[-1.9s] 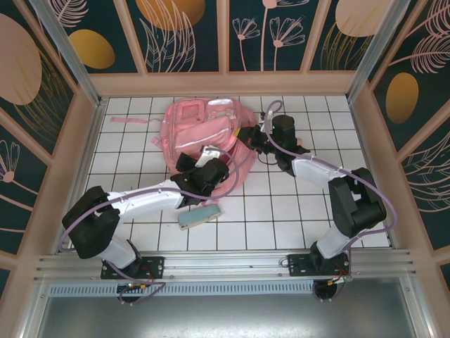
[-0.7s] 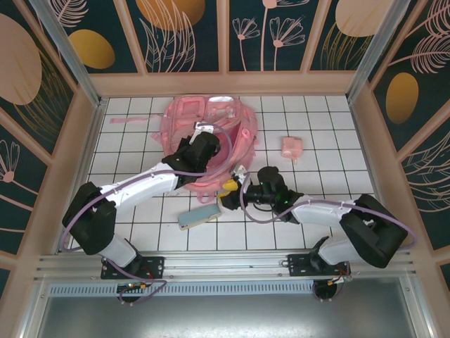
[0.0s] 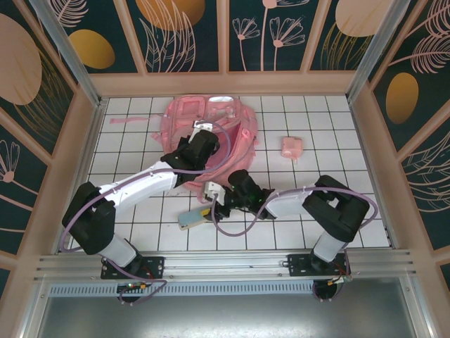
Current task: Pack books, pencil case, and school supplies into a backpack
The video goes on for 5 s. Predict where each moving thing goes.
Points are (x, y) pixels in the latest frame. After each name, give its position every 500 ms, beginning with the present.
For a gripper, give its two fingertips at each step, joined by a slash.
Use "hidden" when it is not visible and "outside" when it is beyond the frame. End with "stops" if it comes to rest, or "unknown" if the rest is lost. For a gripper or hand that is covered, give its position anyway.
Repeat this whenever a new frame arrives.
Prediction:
light blue pencil case: (200, 216) (197, 217) (196, 217) (195, 218) (207, 201) (221, 180) (221, 158) (218, 144) (224, 145) (230, 146) (231, 146)
robot's right gripper: (199, 210)/(201, 195) (196, 217)/(197, 201) (199, 223)/(199, 206) (202, 224)/(202, 210) (208, 217)/(209, 209) (228, 186)/(233, 179) (226, 165)/(231, 163) (213, 142)/(218, 144) (212, 132)/(221, 138) (229, 132)/(245, 139) (276, 133)/(294, 142)

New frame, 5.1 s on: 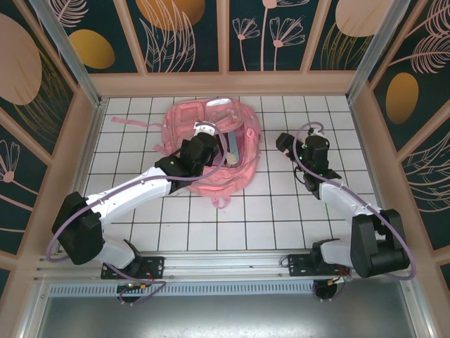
small pink pouch: (292, 147) (292, 147) (292, 147) (292, 148) (288, 149) (254, 144) (228, 155) hidden hidden hidden hidden
robot's left gripper: (201, 137)/(202, 138) (202, 137)/(203, 137) (202, 137)/(203, 138) (203, 138)/(204, 138) (203, 138)/(204, 138) (205, 135)/(206, 135) (205, 135)/(206, 135) (203, 133)/(203, 133) (203, 135)/(204, 135) (200, 140)/(213, 142) (172, 152)/(197, 149)
robot's right gripper: (282, 135)/(300, 144) (286, 141)/(308, 147) (282, 140)/(302, 144) (282, 139)/(299, 142) (281, 142)/(298, 145) (251, 140)/(267, 141) (221, 146)/(233, 146) (205, 129)/(222, 131) (210, 136)/(228, 137) (230, 156)/(249, 156) (219, 170)/(239, 165)

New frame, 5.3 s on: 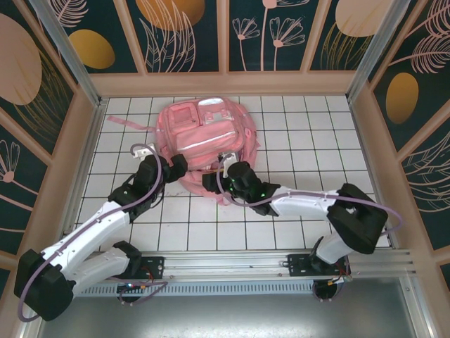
robot's left gripper: (157, 165)/(179, 155) (151, 169)/(172, 156) (141, 171)/(161, 156) (163, 173)/(180, 162) (183, 174)/(196, 164) (191, 167)/(192, 167) (169, 164)/(170, 164) (167, 169)/(178, 160) (199, 173)/(209, 165) (208, 168)/(209, 167) (197, 168)/(197, 167)
robot's right gripper: (203, 173)/(213, 169) (186, 176)/(194, 172) (190, 174)/(194, 172) (196, 176)/(197, 176) (197, 177)/(197, 177) (200, 178)/(200, 178) (226, 169)/(226, 169) (224, 170)/(224, 170) (219, 172)/(219, 172) (222, 172)/(222, 172) (235, 163)/(235, 163)

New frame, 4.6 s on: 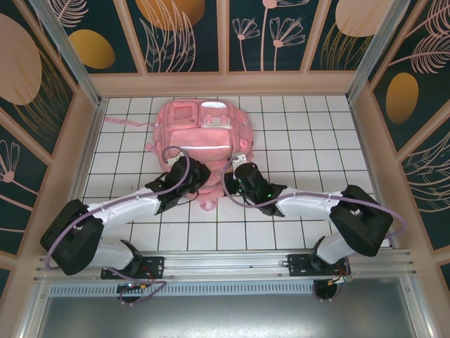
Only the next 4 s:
pink backpack: (203, 149) (201, 151) (201, 151) (200, 151) (206, 148) (213, 147) stops
robot's left gripper: (207, 167)/(208, 167) (197, 168)/(197, 167) (194, 170)/(195, 170) (194, 170)/(195, 170) (200, 166)/(208, 161) (170, 153)/(193, 142) (121, 144)/(144, 129) (103, 163)/(125, 150) (113, 160)/(137, 151)
robot's right gripper: (223, 172)/(223, 172) (237, 161)/(237, 161) (240, 152)/(240, 152) (238, 148)/(238, 148) (250, 139)/(251, 139) (266, 131)/(289, 131) (302, 146)/(328, 152) (320, 151)/(344, 160) (313, 154)/(337, 160)

